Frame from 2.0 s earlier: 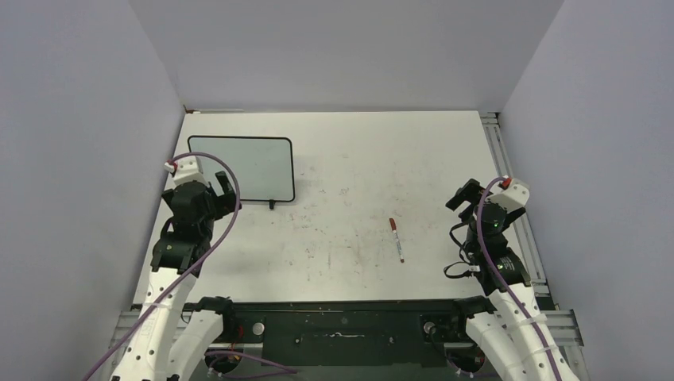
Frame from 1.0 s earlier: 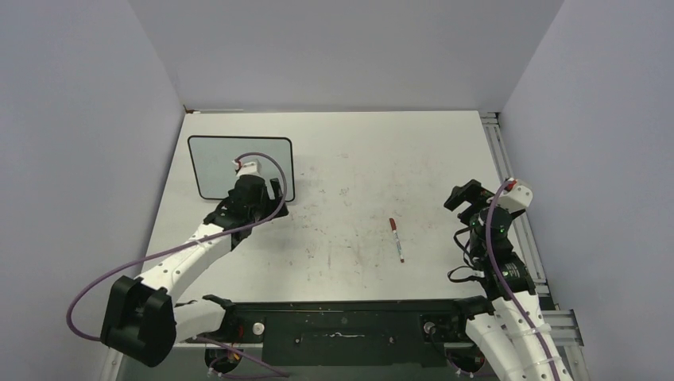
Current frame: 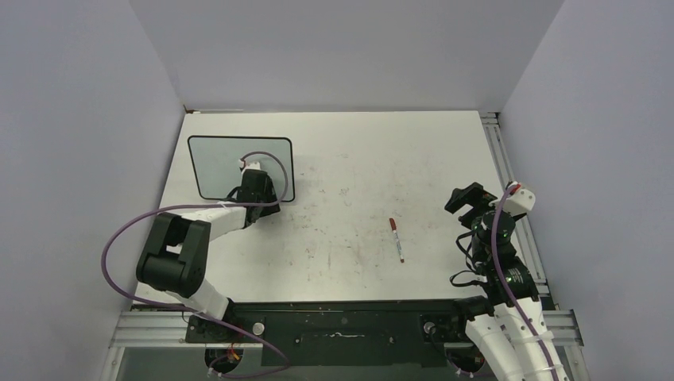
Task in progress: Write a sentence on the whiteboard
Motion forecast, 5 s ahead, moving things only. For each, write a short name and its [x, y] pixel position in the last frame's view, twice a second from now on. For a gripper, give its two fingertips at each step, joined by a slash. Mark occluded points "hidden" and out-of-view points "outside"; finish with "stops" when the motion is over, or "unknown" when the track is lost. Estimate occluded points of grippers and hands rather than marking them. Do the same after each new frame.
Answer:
black-framed whiteboard: [243, 168] [244, 168] [254, 169] [268, 172] stops
red marker cap: [393, 224] [393, 224] [393, 224] [393, 224] [393, 224] [393, 224] [393, 224] hidden hidden hidden [373, 225]
robot's left gripper: [262, 208]/[274, 205] [271, 204]/[276, 203] [288, 202]/[292, 201] [304, 201]/[308, 199] [304, 205]/[325, 200] [290, 177]/[319, 178] [261, 180]/[290, 185] [264, 180]/[293, 187] [272, 182]/[300, 191] [282, 187]/[308, 200] [305, 206]/[324, 232]
robot's right gripper: [456, 190]/[485, 206] [456, 190]/[485, 206] [455, 190]/[484, 206] [455, 190]/[484, 206] [445, 191]/[474, 206] [399, 222]/[428, 230] [397, 241]/[420, 245] [394, 244]/[412, 245] [393, 245]/[408, 246] [392, 246]/[400, 246] [390, 248]/[394, 247]

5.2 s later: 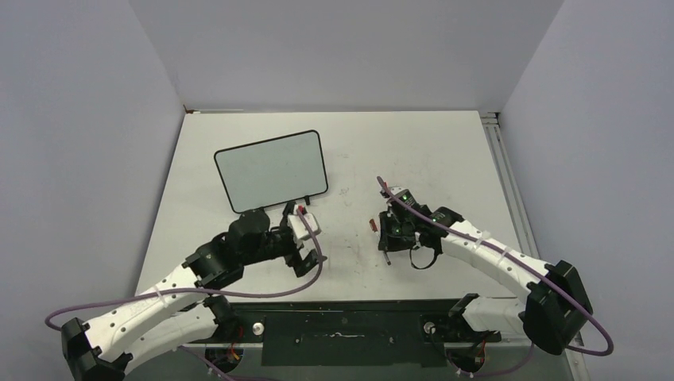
white marker pen: [381, 243] [370, 264] [361, 284] [355, 299] [347, 267] [343, 253] [343, 264] [343, 267] [343, 267] [344, 263] [347, 253]
robot's left gripper: [313, 225]/[327, 256] [332, 262]/[334, 298] [337, 278]/[336, 304] [336, 294]/[335, 297] [331, 279]/[331, 284] [328, 264]/[329, 268] [329, 273]/[330, 277] [329, 277]/[330, 281] [329, 278]/[330, 282] [332, 266]/[333, 270] [340, 255]/[341, 260]
robot's right gripper: [381, 248]/[385, 248] [360, 286]/[362, 285] [355, 299]/[358, 297] [353, 299]/[356, 298] [351, 268]/[369, 258] [359, 255]/[376, 249] [340, 271]/[349, 264] [338, 275]/[343, 270] [340, 273]/[342, 271] [344, 262]/[346, 259] [352, 252]/[354, 249]

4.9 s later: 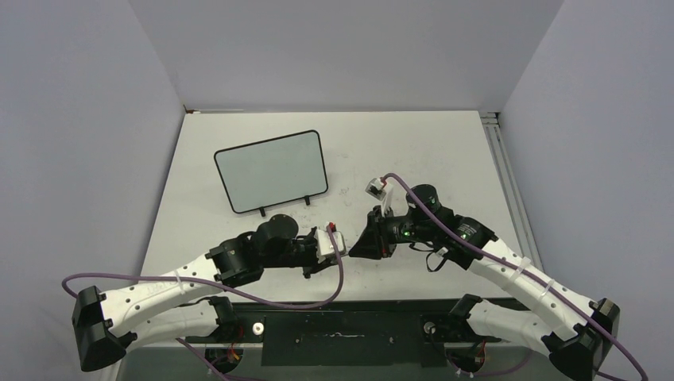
white marker pen: [347, 254] [354, 250] [370, 241] [391, 224] [418, 198] [432, 192] [429, 193] [426, 194] [420, 197] [418, 197] [415, 200]
robot's left gripper: [339, 256]/[340, 260] [342, 253]/[343, 257] [328, 258]/[329, 262] [334, 248]/[336, 252] [333, 246]/[337, 248] [337, 256]/[342, 258] [328, 250]/[349, 262] [291, 221]/[319, 223] [254, 226]/[280, 216] [253, 220]/[279, 209] [259, 210]/[285, 203]
robot's right gripper: [351, 252]/[353, 249] [355, 250]/[357, 247] [368, 242]/[371, 238] [391, 219]/[395, 217] [414, 197]/[419, 197] [430, 193]/[435, 193] [426, 193]/[432, 193] [422, 194]/[427, 194] [416, 197]/[420, 197] [413, 197]/[418, 197] [409, 198]/[414, 198]

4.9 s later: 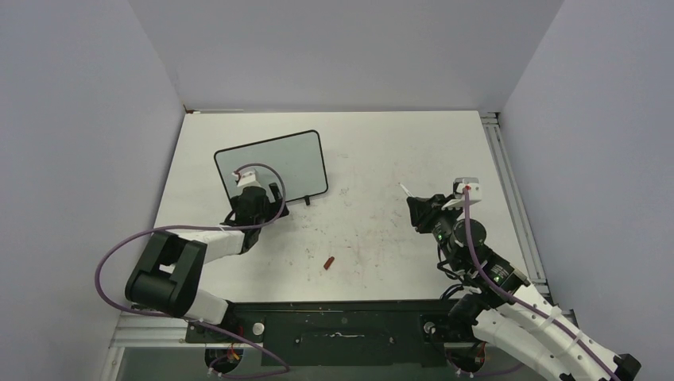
black-framed whiteboard: [273, 172] [278, 167] [283, 165] [283, 165] [283, 165] [283, 165] [283, 165] [283, 166] [284, 168] [292, 180] [304, 193]
robot's left gripper: [257, 210]/[283, 202] [269, 209]/[293, 205] [279, 208]/[303, 206] [272, 208]/[298, 206] [264, 205]/[287, 199] [272, 208]/[289, 203] [276, 211]/[288, 207] [276, 207]/[282, 205] [276, 208]/[280, 207] [285, 222]/[289, 220] [295, 236]/[299, 235]

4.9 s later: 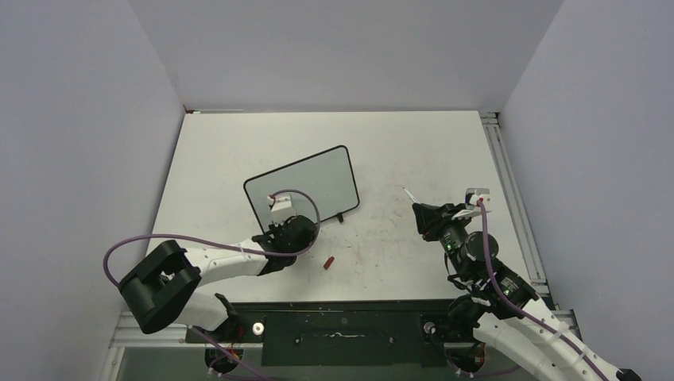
white marker pen: [418, 204] [418, 204] [419, 206] [417, 207] [388, 207] [338, 208] [301, 206] [294, 205] [288, 205] stops
robot's left gripper: [294, 234]/[299, 233] [297, 242]/[304, 241] [299, 247]/[319, 243] [291, 213]/[319, 215] [251, 181]/[275, 180] [250, 194]/[266, 192] [251, 194]/[259, 193] stops
robot's right gripper: [414, 204]/[419, 204] [414, 205]/[419, 205] [415, 205]/[420, 205] [415, 207]/[420, 207] [388, 207]/[392, 206] [333, 213]/[337, 210] [296, 208]/[299, 205] [287, 207]/[290, 205] [282, 205]/[285, 203] stops

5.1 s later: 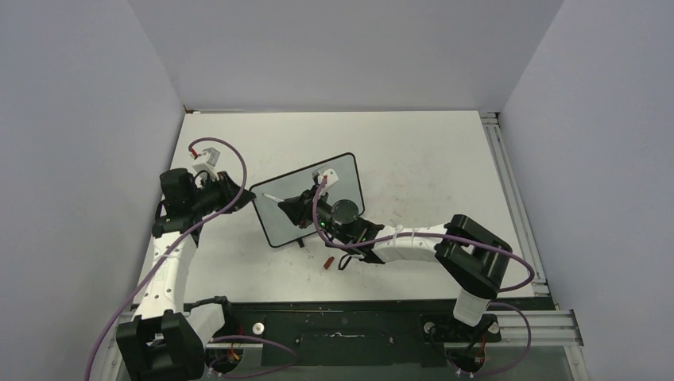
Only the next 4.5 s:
white marker pen: [282, 202] [279, 204] [281, 206] [283, 208] [286, 210] [287, 214] [285, 214] [281, 216] [280, 213] [282, 208]
robot's right gripper: [280, 202]/[284, 200] [277, 204]/[280, 202] [277, 205]/[281, 203] [282, 209]/[286, 206] [283, 209]/[287, 207] [284, 214]/[288, 211] [282, 213]/[285, 211] [277, 216]/[281, 213] [276, 218]/[280, 215] [278, 207]/[283, 204]

